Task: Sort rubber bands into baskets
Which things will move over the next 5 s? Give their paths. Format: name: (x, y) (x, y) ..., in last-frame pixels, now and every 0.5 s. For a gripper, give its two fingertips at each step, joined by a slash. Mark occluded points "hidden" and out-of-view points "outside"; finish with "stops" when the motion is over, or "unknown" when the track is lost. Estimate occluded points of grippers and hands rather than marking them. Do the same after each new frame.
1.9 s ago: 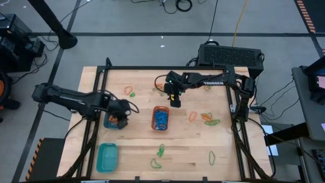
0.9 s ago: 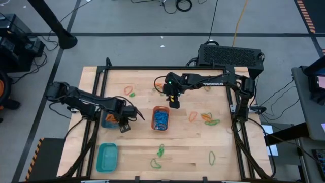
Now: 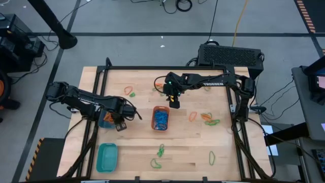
robot's left gripper: (118, 118)/(119, 121) (113, 114)/(114, 117) (113, 115)/(114, 118) (113, 116)/(113, 119) (108, 116)/(108, 118) (112, 113)/(113, 114) (131, 104)/(131, 107) (150, 108)/(150, 114) (154, 110)/(154, 116) (154, 108)/(154, 114) (154, 107)/(154, 113)
robot's right gripper: (167, 100)/(167, 96) (167, 100)/(167, 96) (166, 100)/(166, 96) (166, 100)/(166, 96) (166, 100)/(166, 96) (167, 100)/(167, 96) (176, 103)/(177, 100) (189, 120)/(189, 116) (202, 119)/(203, 116) (202, 119)/(203, 116) (203, 115)/(203, 115)

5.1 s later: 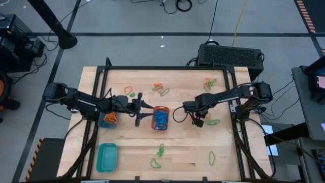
orange rubber band: hidden (193, 116) (193, 116) hidden hidden hidden hidden hidden (161, 125) (161, 124) (162, 122)
robot's left gripper: (154, 109)/(154, 114) (154, 112)/(153, 117) (154, 111)/(153, 117) (154, 111)/(153, 117) (154, 111)/(153, 117) (154, 111)/(153, 117) (154, 111)/(153, 117) (155, 117)/(153, 122) (162, 120)/(160, 125) (163, 123)/(162, 125) (162, 123)/(162, 123)
robot's right gripper: (201, 114)/(201, 114) (206, 118)/(206, 118) (203, 121)/(204, 119) (197, 122)/(197, 118) (191, 123)/(191, 119) (190, 121)/(191, 118) (188, 124)/(188, 124) (172, 127)/(172, 127) (163, 128)/(163, 128) (162, 126)/(162, 126) (165, 126)/(164, 123)

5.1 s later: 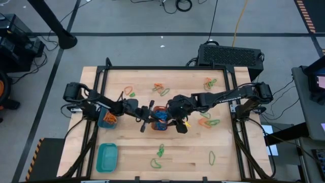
orange rubber band: (162, 121) hidden (108, 120) (108, 120) (109, 119) stops
robot's left gripper: (162, 122)/(162, 122) (142, 113)/(142, 113) (117, 116)/(117, 116) (114, 117)/(114, 117) (112, 114)/(115, 116) (118, 111)/(121, 114) (142, 116)/(142, 120) (153, 115)/(152, 120) (149, 98)/(150, 102) (150, 99)/(150, 104) (150, 102)/(150, 106)
robot's right gripper: (167, 125)/(165, 122) (174, 123)/(173, 118) (174, 123)/(173, 118) (174, 123)/(172, 118) (174, 123)/(172, 118) (174, 123)/(173, 118) (184, 128)/(183, 122) (196, 131)/(197, 126) (178, 112)/(178, 107) (163, 87)/(166, 83) (162, 87)/(164, 84)

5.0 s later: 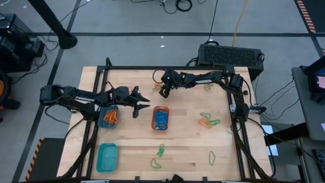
orange rubber band: (159, 88) (159, 88) (159, 88) (159, 88) (159, 88) (159, 88) (159, 87) (157, 84) (156, 83) stops
robot's left gripper: (150, 102)/(150, 106) (148, 100)/(149, 104) (155, 85)/(156, 89) (153, 83)/(155, 86) (154, 83)/(156, 86) (155, 83)/(156, 85) (152, 83)/(152, 83) (155, 79)/(155, 80) (153, 78)/(154, 82) (152, 80)/(153, 84) (151, 80)/(152, 84)
robot's right gripper: (162, 87)/(164, 84) (164, 86)/(166, 82) (177, 92)/(179, 88) (183, 100)/(186, 96) (182, 99)/(184, 95) stops

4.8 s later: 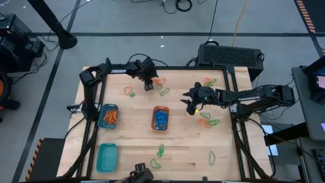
orange rubber band: (156, 81) (156, 81) (153, 82) hidden hidden hidden hidden (111, 120) (110, 118) stops
robot's left gripper: (151, 79)/(152, 83) (151, 81)/(152, 83) (146, 82)/(146, 83) (146, 85)/(146, 85) (131, 99)/(131, 99) (111, 110)/(111, 110) (109, 114)/(109, 114) (109, 113)/(111, 116) (127, 116)/(128, 120) (127, 93)/(129, 96) (126, 90)/(126, 93)
robot's right gripper: (181, 100)/(183, 95) (181, 100)/(182, 95) (180, 100)/(182, 95) (180, 102)/(182, 97) (178, 106)/(179, 101) stops

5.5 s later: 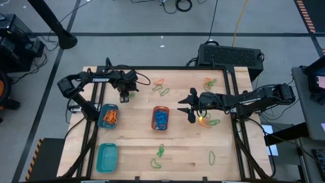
robot's left gripper: (125, 91)/(125, 95) (126, 88)/(127, 92) (126, 90)/(126, 93) (126, 92)/(126, 95) (124, 93)/(125, 94) (127, 93)/(127, 93) (120, 102)/(120, 102) (111, 111)/(111, 111) (110, 111)/(112, 113) (112, 112)/(114, 115) (147, 105)/(147, 109)
robot's right gripper: (177, 109)/(178, 103) (177, 109)/(178, 103) (177, 109)/(178, 103) (178, 109)/(178, 103) (178, 109)/(178, 103) (177, 109)/(178, 103) (177, 109)/(178, 103) (177, 110)/(178, 104) (177, 110)/(178, 104) (178, 108)/(178, 103) (195, 89)/(199, 86)

